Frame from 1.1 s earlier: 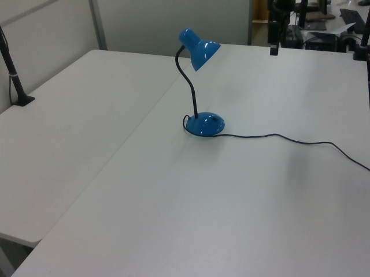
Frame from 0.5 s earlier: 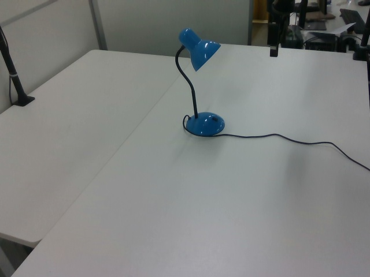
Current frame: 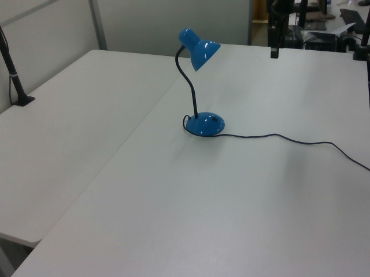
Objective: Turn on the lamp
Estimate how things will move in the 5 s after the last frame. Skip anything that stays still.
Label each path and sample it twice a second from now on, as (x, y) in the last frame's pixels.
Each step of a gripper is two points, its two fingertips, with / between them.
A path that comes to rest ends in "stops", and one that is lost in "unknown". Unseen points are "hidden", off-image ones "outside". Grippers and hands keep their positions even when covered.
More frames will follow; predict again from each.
gripper: (280, 48)/(275, 57) (278, 54)/(277, 55) (271, 64)/(271, 64) (242, 89)/(242, 90) (229, 104)/(229, 105) (219, 111)/(219, 111) (216, 114)/(216, 114) (214, 116)/(214, 116) stops

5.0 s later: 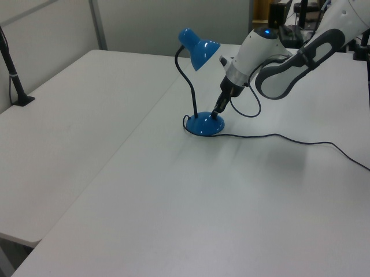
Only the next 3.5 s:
gripper: (213, 115)/(213, 116) (213, 115)/(213, 116) (213, 115)/(213, 116) (210, 113)/(210, 114) (224, 111)/(224, 111) (247, 96)/(247, 96) (268, 66)/(268, 68) (274, 48)/(271, 56)

